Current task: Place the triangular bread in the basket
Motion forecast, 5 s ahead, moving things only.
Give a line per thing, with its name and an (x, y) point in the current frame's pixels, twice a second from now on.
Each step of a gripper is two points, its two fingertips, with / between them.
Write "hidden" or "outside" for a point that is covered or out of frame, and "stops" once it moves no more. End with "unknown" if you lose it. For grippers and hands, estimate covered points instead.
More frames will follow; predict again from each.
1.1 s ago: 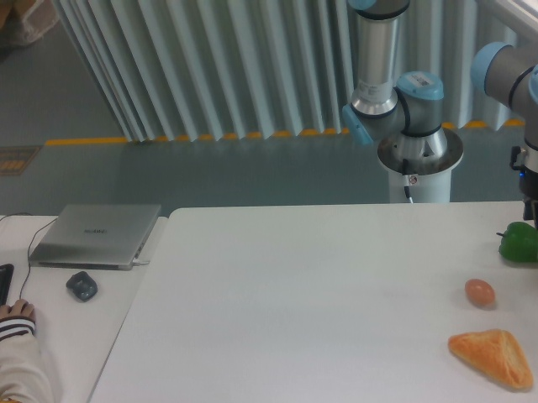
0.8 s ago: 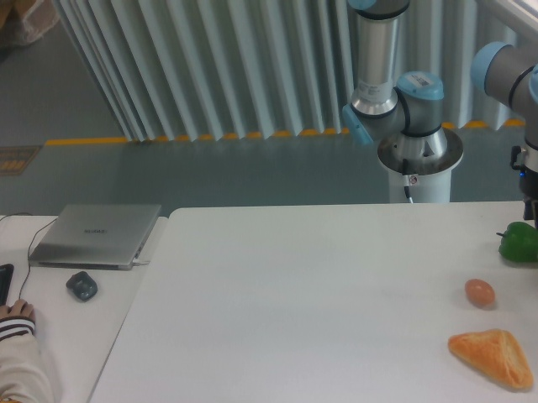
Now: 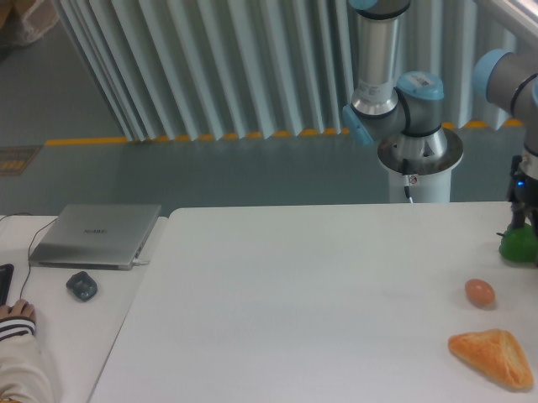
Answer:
triangular bread: (493, 358) (493, 358) (493, 358) (493, 358) (493, 358) (494, 354) (506, 327) (536, 264) hidden hidden hidden
gripper: outside/(525, 228) (512, 296)/(474, 265) (525, 343)/(483, 312) (527, 349)/(485, 319) (520, 354)/(482, 322) (502, 342)/(501, 341) (508, 322)/(508, 322) outside outside outside outside

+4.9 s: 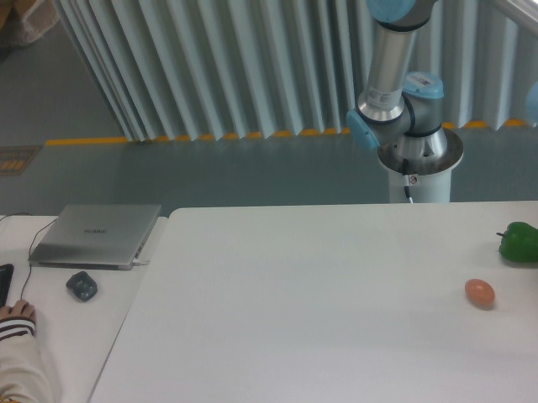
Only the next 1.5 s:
gripper: outside outside outside/(536, 223) outside

